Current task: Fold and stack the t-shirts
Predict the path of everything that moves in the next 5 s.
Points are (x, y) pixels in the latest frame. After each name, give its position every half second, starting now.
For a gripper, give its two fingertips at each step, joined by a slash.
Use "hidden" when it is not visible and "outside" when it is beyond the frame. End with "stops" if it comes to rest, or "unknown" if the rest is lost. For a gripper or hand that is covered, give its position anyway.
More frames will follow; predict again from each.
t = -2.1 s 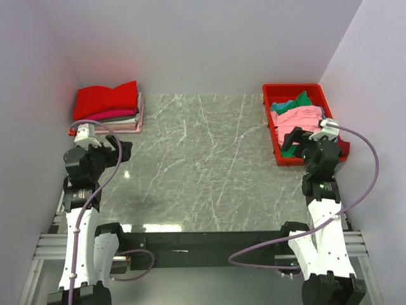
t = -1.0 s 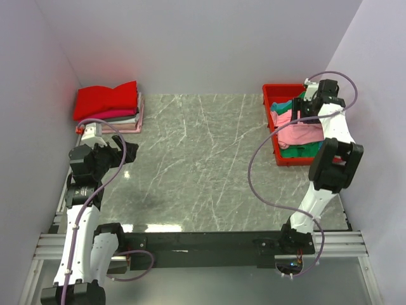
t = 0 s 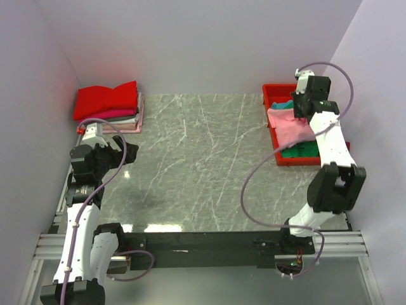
pink t-shirt: (295, 125) (268, 128) (242, 131) (226, 143) (222, 153) (217, 164) (216, 165) (216, 165) (216, 165) (216, 165) (211, 162)
robot's left gripper: (118, 150)/(137, 146) (118, 150)/(137, 146) (117, 150)/(136, 146) (116, 150)/(135, 146) (116, 150)/(135, 145) (117, 150)/(136, 145) (131, 139)/(145, 134) (171, 144)/(184, 144) (204, 156)/(217, 159) (212, 163)/(212, 163) (189, 128)/(189, 128)
robot's right gripper: (298, 112)/(298, 112) (276, 86)/(276, 86) (256, 74)/(256, 74) (226, 104)/(226, 104) (220, 141)/(230, 129) (239, 160)/(248, 148) (240, 160)/(248, 147) (240, 159)/(249, 147) (241, 159)/(249, 147) (241, 159)/(249, 147) (233, 173)/(239, 164)

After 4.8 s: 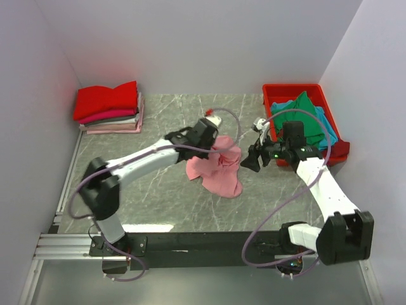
pink t-shirt: (216, 165) (204, 157) (185, 144) (176, 139) (176, 139) (176, 139) (176, 139) (175, 138) (173, 137) (173, 139) (190, 137)
robot's left gripper: (205, 150)/(205, 150) (177, 120)/(177, 120) (150, 76)/(167, 77) (130, 126)/(149, 125) (128, 150)/(146, 148) (187, 170)/(198, 178) (200, 168)/(206, 174) (190, 171)/(190, 171) (179, 169)/(179, 169) (177, 168)/(177, 168) (170, 153)/(170, 153)
robot's right gripper: (240, 163)/(248, 152) (231, 175)/(236, 167) (237, 168)/(243, 160) (215, 179)/(219, 169) (204, 168)/(209, 161) (235, 161)/(236, 152) (231, 162)/(231, 152) (223, 164)/(222, 154) (211, 168)/(208, 157) (206, 160)/(204, 151) (210, 137)/(210, 137)

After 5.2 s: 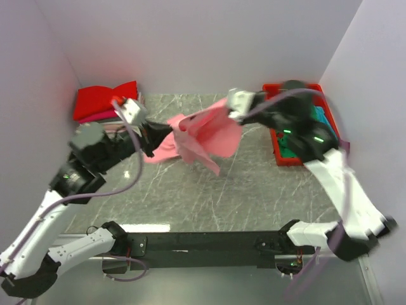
pink t-shirt: (199, 135) (265, 162) (232, 175) (210, 178) (201, 186) (209, 184) (197, 174) (137, 145) (179, 166) (196, 177) (195, 177)
robot's left gripper: (175, 127)/(175, 127) (223, 124)/(223, 124) (170, 120)/(170, 120) (109, 68)/(109, 68) (161, 152)/(177, 168) (187, 160)/(189, 162) (157, 130)/(157, 130) (62, 45)/(62, 45) (196, 72)/(196, 72) (188, 94)/(206, 98) (152, 165)/(167, 158)
robot's right gripper: (228, 97)/(228, 97) (307, 69)/(307, 69) (243, 87)/(243, 87) (197, 105)/(197, 105) (183, 107)/(183, 107) (204, 102)/(204, 102) (215, 106)/(215, 106) (177, 124)/(177, 124) (227, 147)/(227, 147) (238, 168)/(245, 158) (234, 193)/(232, 181)

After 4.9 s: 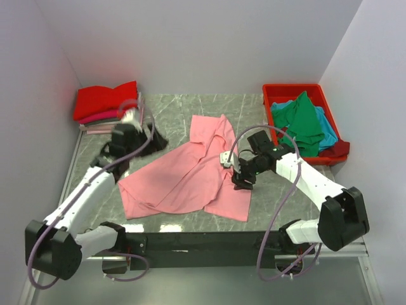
pink t-shirt: (195, 177) (195, 177) (195, 177) (196, 178) (198, 178) (201, 179) (206, 180) stops
robot's left gripper: (152, 147)/(168, 142) (148, 180)/(161, 171) (161, 189)/(174, 186) (159, 191)/(173, 190) (162, 194)/(169, 194) (159, 186)/(166, 187) (164, 181)/(175, 183) (158, 202)/(171, 197) (153, 212)/(163, 204) (159, 211)/(165, 206) (160, 211)/(160, 211)
robot's right gripper: (234, 189)/(233, 178) (236, 212)/(233, 204) (234, 207)/(231, 200) (237, 204)/(237, 204) (250, 210)/(250, 210) (262, 210)/(262, 210) (255, 201)/(253, 192) (259, 183)/(262, 176) stops

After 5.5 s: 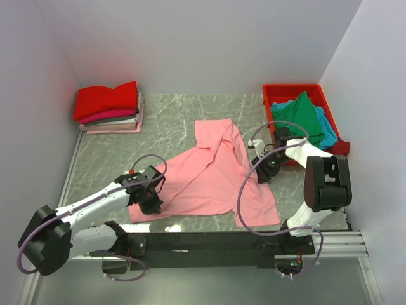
pink t-shirt: (208, 180) (187, 133) (178, 110) (191, 143) (192, 180) (191, 183) stops
robot's left gripper: (159, 211)/(159, 211) (149, 170)/(149, 170) (96, 52)/(96, 52) (141, 171)/(141, 171) (153, 216)/(153, 216) (143, 190)/(154, 184) (128, 142)/(147, 138) (121, 147)/(141, 144) stops
robot's right gripper: (259, 182)/(263, 177) (253, 141)/(253, 141) (263, 66)/(263, 66) (264, 154)/(264, 154) (271, 195)/(271, 195) (266, 174)/(270, 165) (232, 139)/(238, 136) (218, 132)/(224, 129) (217, 136)/(222, 134) (222, 131)/(222, 131) (222, 113)/(222, 113)

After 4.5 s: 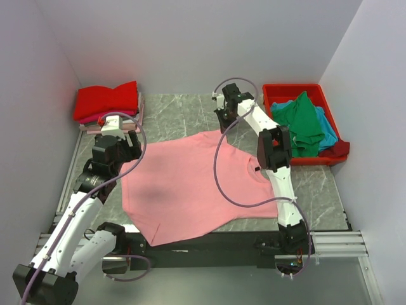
robot's left gripper: (120, 145)/(140, 143) (120, 145)/(140, 143) (121, 145)/(140, 142) (114, 153)/(120, 147) (118, 148)/(123, 144) (121, 150)/(124, 149) (116, 151)/(125, 147) (114, 154)/(121, 150) (116, 153)/(123, 150) (121, 150)/(123, 150) (122, 152)/(122, 152)
robot's right gripper: (222, 132)/(222, 132) (222, 111)/(222, 111) (228, 108)/(228, 108) (229, 109)/(229, 109) (226, 110)/(226, 110) (226, 110)/(226, 110) (226, 111)/(226, 111) (226, 112)/(226, 112) (227, 113)/(227, 113) (226, 114)/(226, 114) (228, 111)/(228, 111)

